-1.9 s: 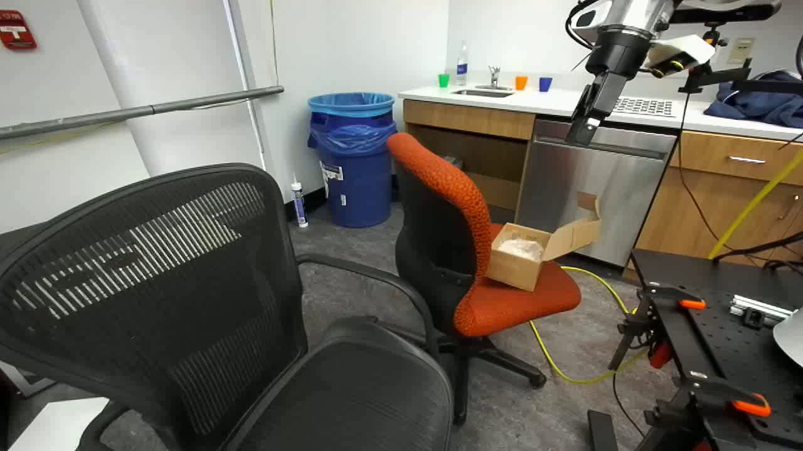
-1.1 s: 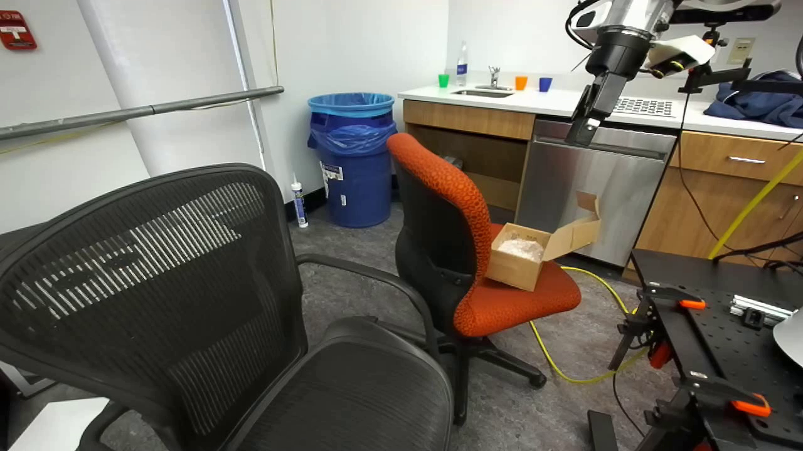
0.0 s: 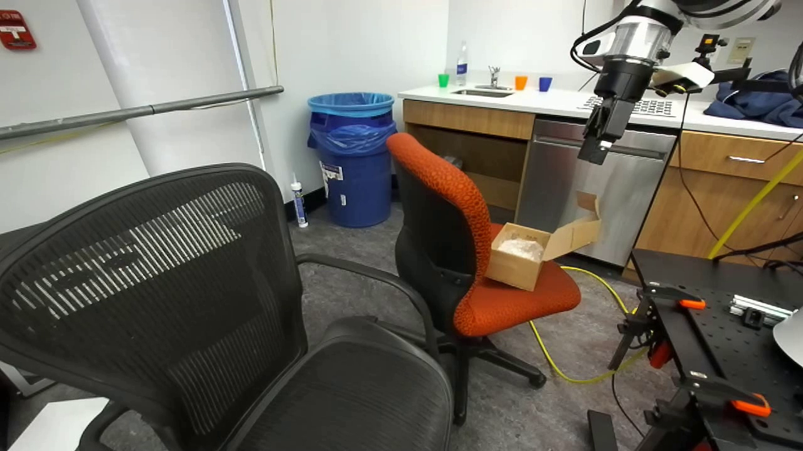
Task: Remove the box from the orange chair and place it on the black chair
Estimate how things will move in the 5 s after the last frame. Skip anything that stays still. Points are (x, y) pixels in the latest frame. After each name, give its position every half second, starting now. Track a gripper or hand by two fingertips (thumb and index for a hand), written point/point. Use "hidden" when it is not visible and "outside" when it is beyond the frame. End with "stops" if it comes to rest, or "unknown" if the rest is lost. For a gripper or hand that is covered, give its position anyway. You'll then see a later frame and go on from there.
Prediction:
cardboard box: (532, 251) (532, 251) (532, 251) (532, 251) (532, 251) (531, 253) (530, 258) (528, 263) (527, 269) (523, 273) (520, 274)
human hand: outside outside (798, 256)/(788, 252) (778, 250)/(764, 243) (773, 250)/(759, 244) (779, 250)/(765, 245) (786, 250)/(774, 244) (794, 249)/(782, 243) outside outside outside
gripper: (583, 159)/(595, 163) (591, 180)/(606, 188) (586, 213)/(594, 217) (553, 228)/(553, 228) (525, 225)/(525, 225) (506, 225)/(506, 225) (480, 211)/(480, 211) (451, 190)/(451, 190) (480, 239)/(480, 240) (515, 230)/(521, 234) (561, 213)/(584, 224)

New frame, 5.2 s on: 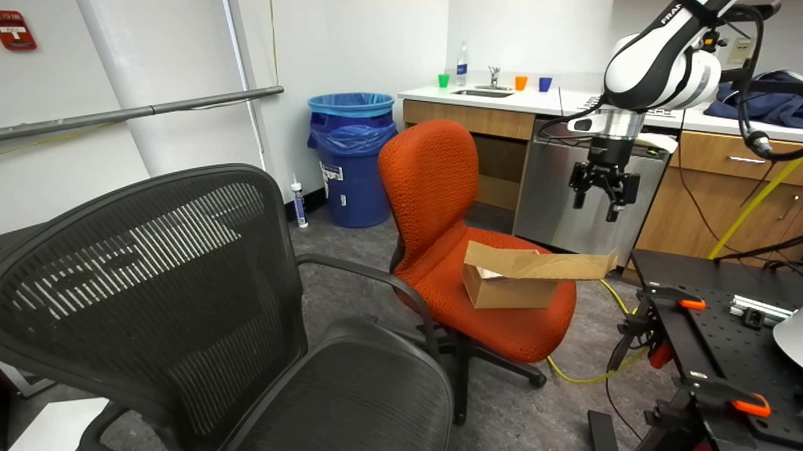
cardboard box: (518, 274) (517, 274) (517, 274) (517, 274) (517, 274) (517, 274) (515, 275) (508, 274) (504, 269) (502, 264) (482, 272)
gripper: (578, 208)/(608, 220) (620, 219)/(656, 226) (620, 224)/(657, 230) (617, 223)/(654, 230) (604, 227)/(641, 240) (596, 235)/(630, 249) (565, 257)/(598, 271) (559, 275)/(576, 282) (553, 276)/(555, 277) (514, 235)/(515, 236) (479, 208)/(480, 209)

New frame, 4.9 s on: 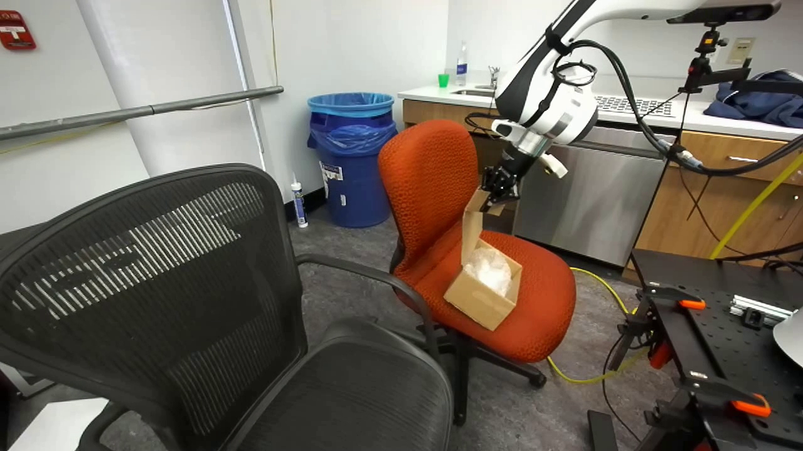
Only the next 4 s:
cardboard box: (483, 272) (476, 274) (478, 306) (477, 397) (450, 395) (422, 386) (399, 387) (376, 388) (353, 388)
gripper: (482, 210)/(483, 211) (495, 232)/(496, 233) (511, 294)/(513, 295) (509, 313)/(511, 314) (472, 307)/(474, 309) (442, 296)/(444, 298) (393, 238)/(395, 240) (399, 228)/(418, 249) (415, 220)/(450, 253)

